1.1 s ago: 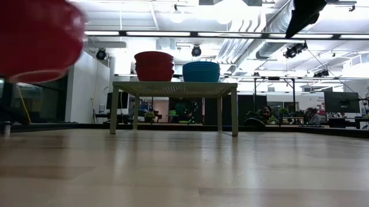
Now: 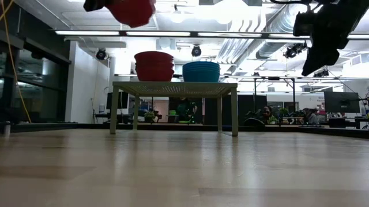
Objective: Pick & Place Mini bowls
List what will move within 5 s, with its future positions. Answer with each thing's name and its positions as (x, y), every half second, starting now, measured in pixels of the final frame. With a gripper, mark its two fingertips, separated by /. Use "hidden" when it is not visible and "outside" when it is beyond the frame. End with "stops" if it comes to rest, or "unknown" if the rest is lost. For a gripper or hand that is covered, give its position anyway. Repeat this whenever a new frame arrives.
red mini bowl: (130, 8) (145, 31) (152, 44) (152, 51) (153, 57) stops
robot's left gripper: (124, 18)/(125, 18) (140, 39)/(140, 39) (142, 46)/(142, 46) (139, 50)/(139, 50) (139, 58)/(139, 58) (141, 57)/(145, 55) (149, 39)/(153, 35) (146, 13)/(149, 10) (154, 11)/(155, 7) (119, 23)/(122, 19) (108, 46)/(110, 42)
robot's right gripper: (306, 71)/(305, 76) (300, 67)/(299, 72) (300, 67)/(300, 72) (299, 68)/(299, 73) (299, 68)/(299, 73) (299, 68)/(299, 73) (305, 65)/(304, 70) (320, 54)/(318, 60) (320, 48)/(318, 55) (315, 37)/(311, 46) (302, 9)/(298, 19)

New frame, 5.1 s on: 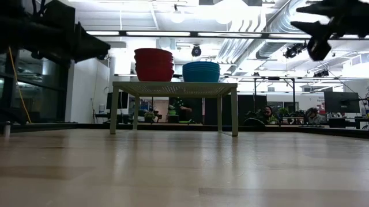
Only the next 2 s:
robot's left gripper: (107, 49)/(109, 44) (107, 59)/(108, 55) (108, 50)/(107, 51) (93, 25)/(90, 24) (93, 48)/(95, 50)
robot's right gripper: (297, 10)/(292, 21) (290, 38)/(286, 48) (290, 47)/(286, 56) stops

